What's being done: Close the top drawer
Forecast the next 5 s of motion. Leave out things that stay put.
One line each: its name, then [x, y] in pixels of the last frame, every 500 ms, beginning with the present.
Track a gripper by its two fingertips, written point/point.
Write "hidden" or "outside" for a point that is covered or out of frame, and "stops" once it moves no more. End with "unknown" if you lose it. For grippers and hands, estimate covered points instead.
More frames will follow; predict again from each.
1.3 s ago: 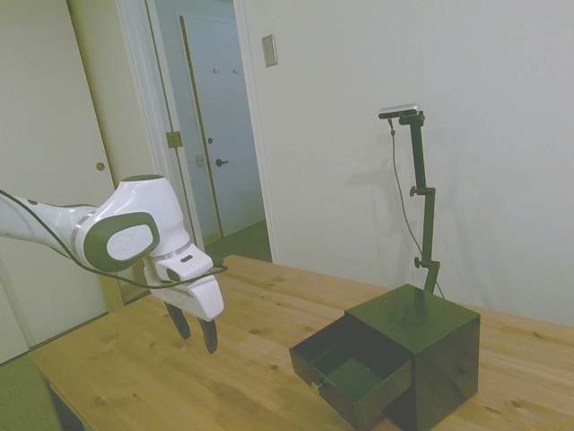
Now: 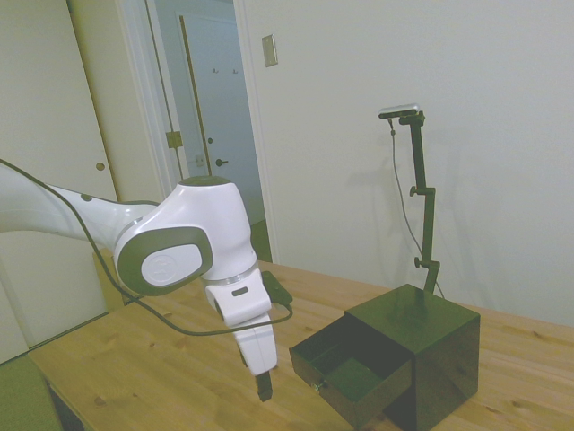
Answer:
black drawer with metal knob: [352, 370] [352, 370] [352, 370] [352, 370] [354, 368] [362, 362] [369, 356] [383, 347] [396, 340] [403, 336] [406, 334]
gripper: [266, 394]/[251, 362] [294, 392]/[275, 360] [291, 385]/[274, 359] [288, 380]/[278, 366] [287, 375]/[286, 373] [307, 365]/[307, 365] [329, 359]/[329, 359] [348, 354]/[348, 354] [363, 347]/[363, 347] [368, 345]/[368, 345] [369, 344]/[369, 344]

